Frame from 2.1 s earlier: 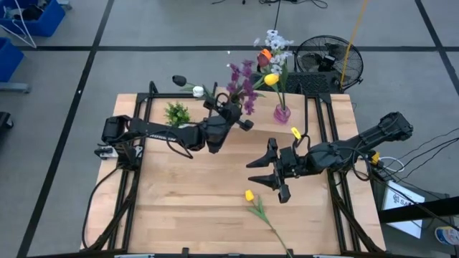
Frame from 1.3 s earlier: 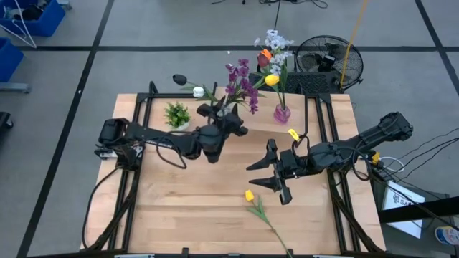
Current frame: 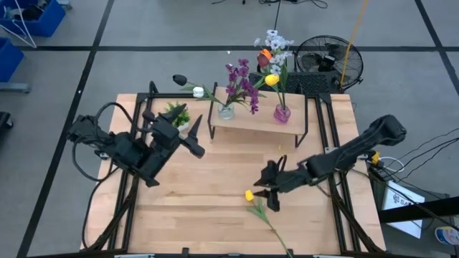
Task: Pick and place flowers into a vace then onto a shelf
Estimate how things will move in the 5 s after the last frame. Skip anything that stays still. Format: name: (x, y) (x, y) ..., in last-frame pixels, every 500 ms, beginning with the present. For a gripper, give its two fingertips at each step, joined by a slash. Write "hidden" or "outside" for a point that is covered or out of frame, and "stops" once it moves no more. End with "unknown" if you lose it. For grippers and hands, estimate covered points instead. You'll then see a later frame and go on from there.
yellow tulip: (265, 219) (265, 219) (265, 219) (270, 202) (292, 116) (291, 105) (291, 94) (286, 88) (284, 89) (296, 100) (305, 106)
robot's left gripper: (187, 103)/(202, 113) (191, 98)/(206, 108) (190, 91)/(206, 101) (190, 91)/(206, 101) (191, 89)/(207, 100) (193, 86)/(208, 98) (193, 86)/(208, 98) (193, 86)/(208, 98) (193, 86)/(208, 98) (187, 84)/(202, 95) (178, 79)/(194, 90)
robot's right gripper: (254, 194)/(254, 186) (254, 206)/(255, 198) (253, 206)/(253, 199) (251, 199)/(251, 199) (283, 112)/(283, 112) (308, 80)/(308, 80) (293, 73)/(293, 73) (283, 78)/(283, 77) (281, 77)/(287, 73) (299, 86)/(309, 78) (299, 85)/(310, 77)

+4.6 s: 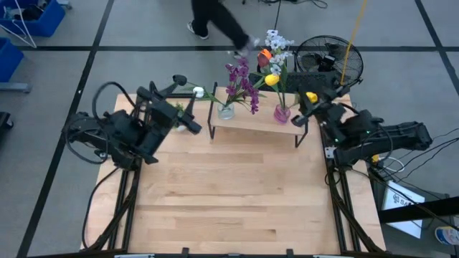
yellow tulip: (299, 103) (306, 107) (313, 111) (310, 116) stops
robot's left gripper: (182, 81)/(198, 92) (173, 76)/(190, 87) (118, 51)/(136, 63) (125, 84)/(127, 98) (167, 144)/(165, 158) (160, 145)/(156, 160) (167, 160)/(162, 174) (173, 165)/(168, 178) stops
robot's right gripper: (299, 85)/(310, 77) (316, 80)/(327, 72) (339, 97)/(345, 85) (326, 143)/(323, 133) (307, 153)/(305, 144) (307, 157)/(304, 149) (301, 159)/(299, 151) (296, 164)/(294, 156) stops

